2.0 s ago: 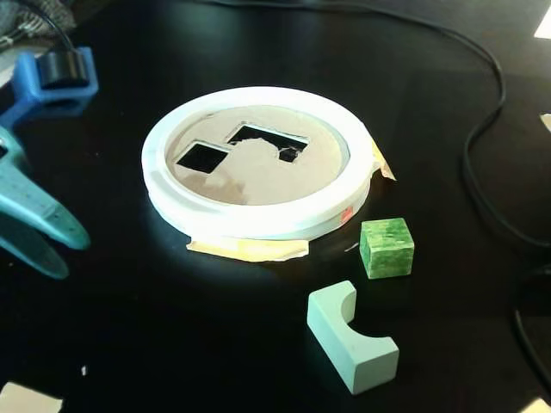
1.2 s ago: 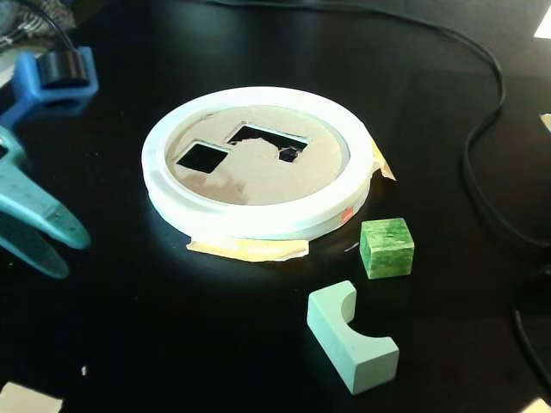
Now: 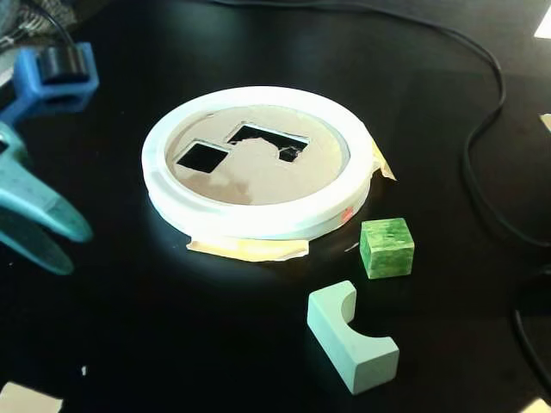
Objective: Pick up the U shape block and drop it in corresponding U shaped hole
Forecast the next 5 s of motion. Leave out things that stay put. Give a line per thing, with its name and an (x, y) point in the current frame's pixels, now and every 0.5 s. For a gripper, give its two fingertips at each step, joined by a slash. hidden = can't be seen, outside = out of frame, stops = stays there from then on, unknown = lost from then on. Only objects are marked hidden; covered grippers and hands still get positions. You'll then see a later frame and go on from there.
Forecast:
mint green U-shaped block: (351, 337) (351, 337) (351, 337) (351, 337) (351, 337) (351, 337) (331, 339) (309, 339) (291, 336) (268, 311) (259, 129)
gripper: (85, 296)/(55, 296) (139, 217)/(116, 248) (236, 172)/(180, 204) (318, 272)/(221, 293) (267, 319)/(172, 328) (262, 320)/(168, 329) (262, 322)/(215, 326) (262, 320)/(252, 321) (262, 321)/(259, 321) (222, 324)/(220, 323) (251, 171)/(248, 170)

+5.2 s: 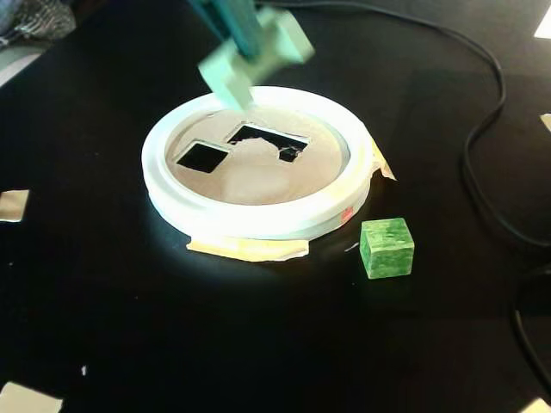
mint green U-shaped block: (256, 57) (259, 77) (262, 97) (265, 114) (269, 120) (274, 126) (272, 129) (262, 125) (262, 127) (264, 131) (265, 138)
gripper: (234, 85)/(233, 84) (200, 61)/(200, 60) (283, 119)/(282, 117) (233, 121)/(233, 120) (229, 130)/(229, 129) (259, 134)/(260, 133) (255, 139)/(255, 138) (238, 140)/(239, 139) (240, 141)/(248, 117) (248, 151)/(260, 122) (257, 152)/(268, 122)

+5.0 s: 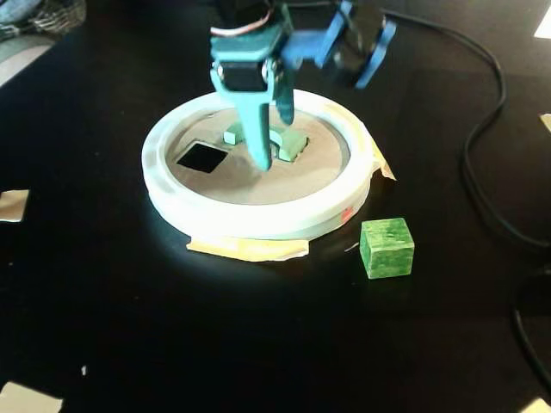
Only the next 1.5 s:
gripper: (257, 152)/(268, 122) (259, 135)/(239, 107) (231, 95)/(173, 93) outside

